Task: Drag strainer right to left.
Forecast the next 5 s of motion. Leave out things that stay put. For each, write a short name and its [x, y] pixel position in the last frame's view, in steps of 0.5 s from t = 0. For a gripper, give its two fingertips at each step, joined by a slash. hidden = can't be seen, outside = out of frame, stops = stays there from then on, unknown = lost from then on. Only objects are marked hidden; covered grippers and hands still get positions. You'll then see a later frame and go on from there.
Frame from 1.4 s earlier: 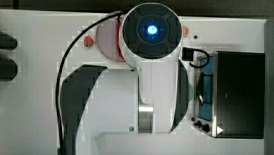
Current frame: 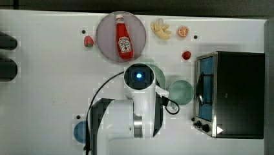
green oval strainer: [148, 91] [148, 91] [148, 91] [143, 96] [140, 90] [119, 91] [101, 92] [88, 91] [76, 92] [64, 94] [56, 94]
gripper: [144, 113]/[136, 94] [141, 103]/[138, 85] [139, 97]/[137, 80] [136, 105]/[135, 89] [129, 100]/[128, 83] [110, 104]/[110, 87] [91, 103]/[90, 86] [79, 100]/[79, 84] [69, 98]/[70, 81] [53, 102]/[54, 85] [46, 102]/[46, 85]

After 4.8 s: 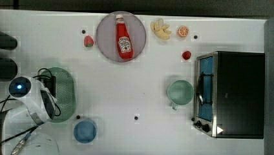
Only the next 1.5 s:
gripper: [47, 104]/[48, 87] [52, 106]/[52, 89] [61, 90]/[55, 70] [130, 71]/[112, 44]

